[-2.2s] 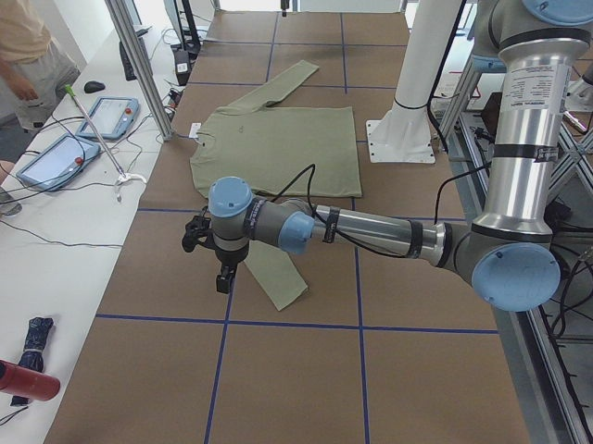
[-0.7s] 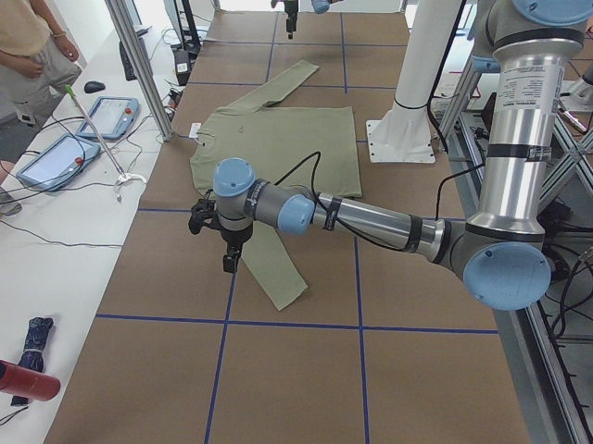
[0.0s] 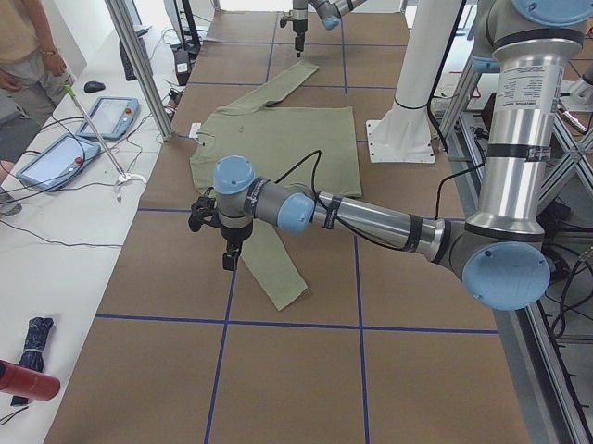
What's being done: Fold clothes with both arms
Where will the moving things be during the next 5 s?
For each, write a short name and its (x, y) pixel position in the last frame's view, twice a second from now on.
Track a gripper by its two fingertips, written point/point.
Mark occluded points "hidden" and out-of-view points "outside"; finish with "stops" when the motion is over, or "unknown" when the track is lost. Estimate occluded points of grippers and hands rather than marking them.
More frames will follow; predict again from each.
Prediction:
robot's left gripper: (233, 268)/(242, 240) (233, 266)/(242, 239) (233, 266)/(242, 238) (232, 266)/(242, 238) (232, 263)/(242, 236) (230, 262)/(241, 235) (229, 261)/(241, 234) (229, 258)/(241, 231) (241, 252)/(253, 227) (253, 263)/(262, 238) (264, 300)/(273, 273)
robot's right gripper: (300, 57)/(303, 52) (302, 64)/(305, 59) (302, 64)/(305, 61) (303, 63)/(304, 63) (298, 62)/(298, 62) (281, 76)/(281, 76) (270, 112)/(270, 112) (270, 150)/(270, 150) (265, 161)/(268, 159) (262, 152)/(273, 146) (261, 113)/(272, 109)

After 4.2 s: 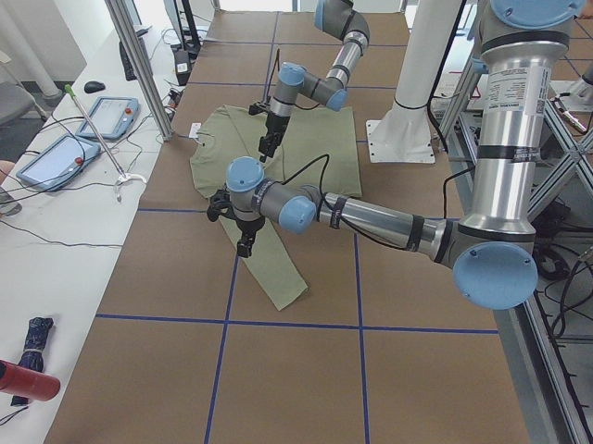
robot's left gripper: (248, 254)/(258, 228) (254, 276)/(264, 250) (269, 306)/(276, 278) (280, 304)/(285, 275) (277, 313)/(281, 286) (274, 314)/(278, 290) (276, 311)/(279, 291) (278, 312)/(281, 293) (279, 311)/(281, 295) (280, 304)/(281, 300) (280, 286)/(280, 285)
robot's right gripper: (263, 162)/(269, 158) (263, 138)/(274, 132) (260, 96)/(271, 93) (262, 66)/(270, 62) (266, 55)/(273, 51) stops

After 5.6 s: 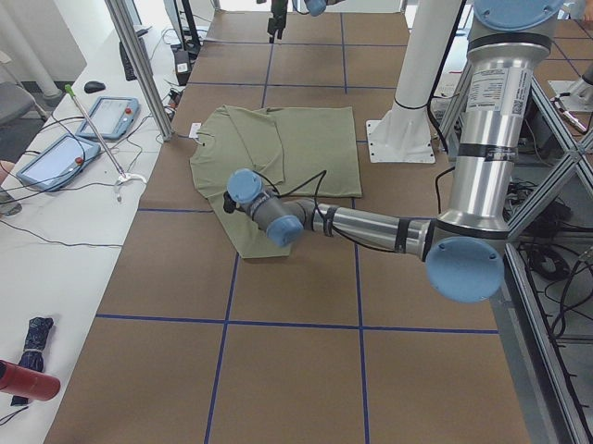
olive green long-sleeve shirt: (268, 163) (269, 155) (271, 153) stops
robot's left gripper: (274, 216)/(274, 216) (270, 129)/(270, 128) (277, 90)/(277, 90) (287, 99)/(285, 92) (286, 116)/(282, 98) (290, 143)/(287, 123) (306, 160)/(304, 139) stops
robot's right gripper: (273, 44)/(280, 41) (278, 34)/(284, 30) (282, 32)/(287, 27) (283, 33)/(289, 28) (282, 38)/(289, 32) (292, 65)/(300, 59) (324, 94)/(334, 90) (348, 109)/(358, 103) (349, 111)/(357, 106) (348, 111)/(354, 107) (351, 110)/(351, 109)

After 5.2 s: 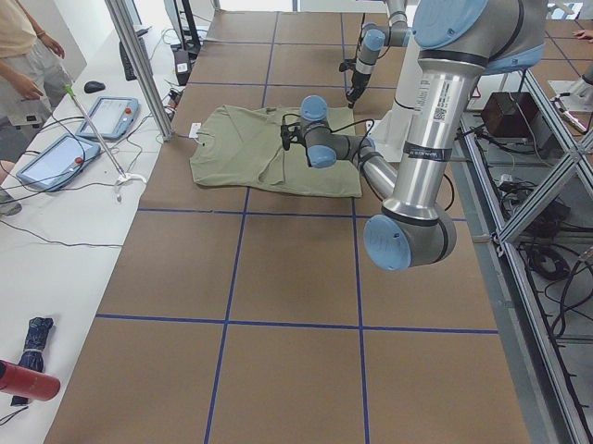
olive green long-sleeve shirt: (274, 150) (275, 150) (275, 149) (276, 149) (276, 149) (277, 148) (278, 147) (280, 145) (280, 144) (271, 145) (262, 146)
robot's left gripper: (310, 164)/(307, 143) (322, 177)/(318, 157) (346, 187)/(339, 168) (358, 194)/(350, 177) (361, 199)/(353, 184) (361, 198)/(355, 189) (363, 185)/(363, 185) (375, 158)/(375, 158) (357, 139)/(357, 139) (318, 134)/(318, 133) (282, 146)/(282, 145)
robot's right gripper: (351, 109)/(351, 109) (350, 103)/(350, 103) (351, 99)/(351, 99) (351, 99)/(351, 99) (351, 99)/(351, 99) (351, 99)/(351, 99) (351, 97)/(351, 97) (356, 92)/(356, 92) (345, 79)/(345, 79) (314, 73)/(314, 73) (283, 75)/(284, 75)

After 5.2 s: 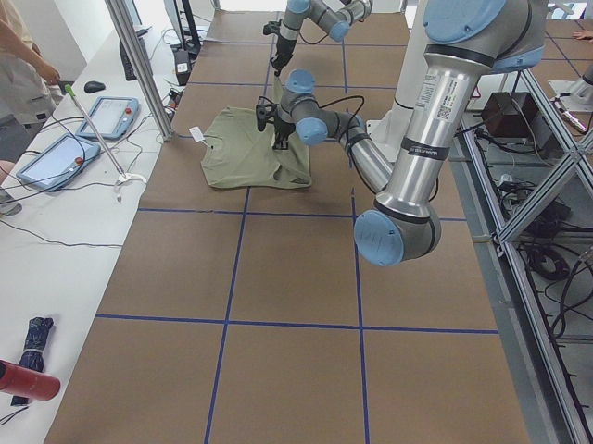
robot's left gripper: (272, 151)/(272, 150) (242, 172)/(242, 172) (229, 183)/(229, 182) (222, 181)/(222, 180) (215, 181)/(215, 181) (213, 185)/(213, 182) (213, 186)/(213, 175) (221, 183)/(221, 172) stops
robot's right gripper: (274, 77)/(274, 77) (247, 85)/(247, 85) (232, 89)/(232, 89) (231, 95)/(232, 95) (234, 98)/(234, 98) (232, 99)/(235, 97) (238, 92)/(246, 88) (268, 95)/(277, 91) (277, 101)/(287, 98) (278, 106)/(289, 103) (280, 108)/(287, 106)

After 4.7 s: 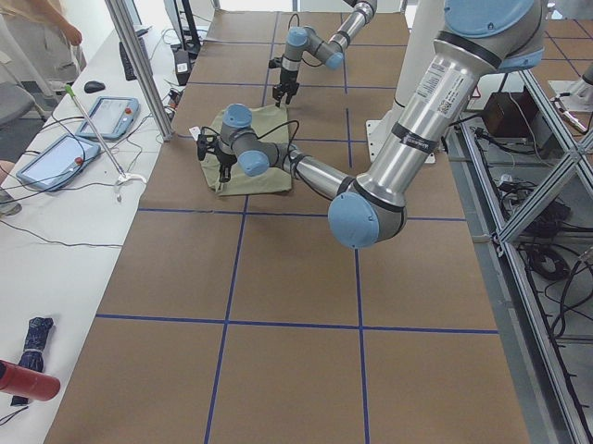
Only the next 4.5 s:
olive green long-sleeve shirt: (249, 151) (249, 150) (259, 143) (274, 132) (293, 126) (313, 119) (324, 116) stops
robot's left gripper: (223, 182)/(223, 173) (223, 182)/(224, 172) (224, 181)/(224, 171) (243, 160)/(244, 150) (271, 144)/(271, 130) (285, 148)/(282, 127) (314, 153)/(308, 136) (320, 160)/(314, 146) (321, 162)/(317, 152) (317, 157)/(317, 157)
robot's right gripper: (279, 108)/(288, 105) (283, 107)/(285, 107) (292, 101)/(293, 101) (327, 92)/(327, 92) (360, 90)/(360, 89) (379, 92)/(380, 91) (362, 88)/(370, 84) (329, 84)/(343, 81) (323, 83)/(337, 81) (323, 83)/(337, 80)

